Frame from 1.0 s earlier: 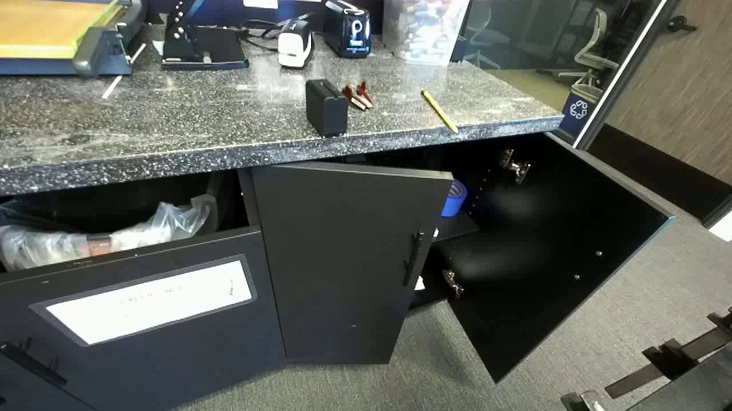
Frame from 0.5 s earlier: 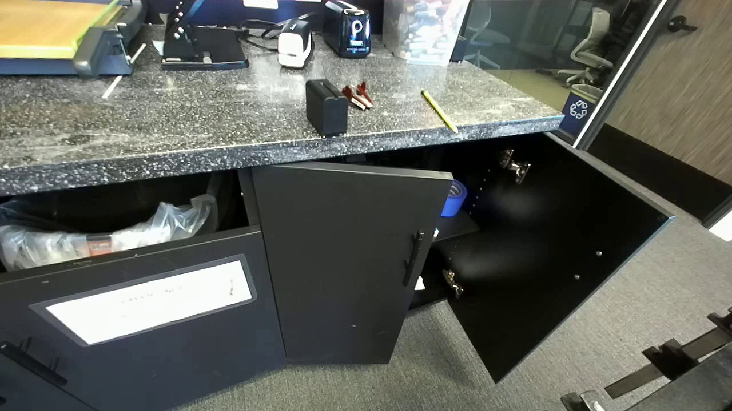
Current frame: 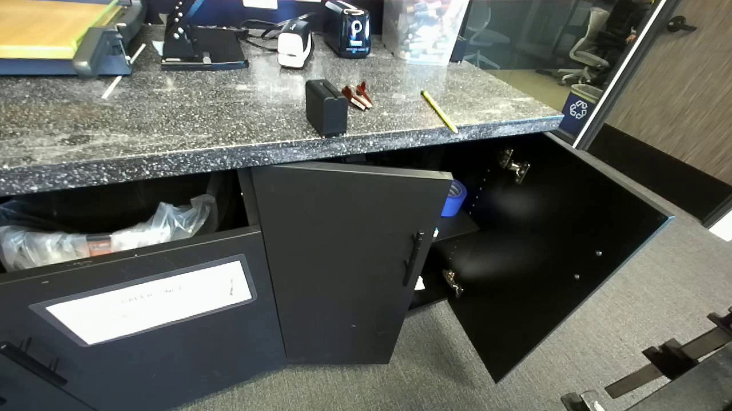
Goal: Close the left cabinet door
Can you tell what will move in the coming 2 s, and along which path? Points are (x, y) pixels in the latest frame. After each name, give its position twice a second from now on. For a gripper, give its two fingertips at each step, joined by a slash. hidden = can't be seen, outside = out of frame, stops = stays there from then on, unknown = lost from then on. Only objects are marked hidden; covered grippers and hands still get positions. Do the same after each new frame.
black cabinet door with bar handle: (344, 260) (344, 260) (344, 260) (341, 255) (335, 247)
gripper: outside (716, 204)/(637, 209) (540, 229)/(482, 223) (473, 211)/(427, 204) (458, 194)/(414, 187)

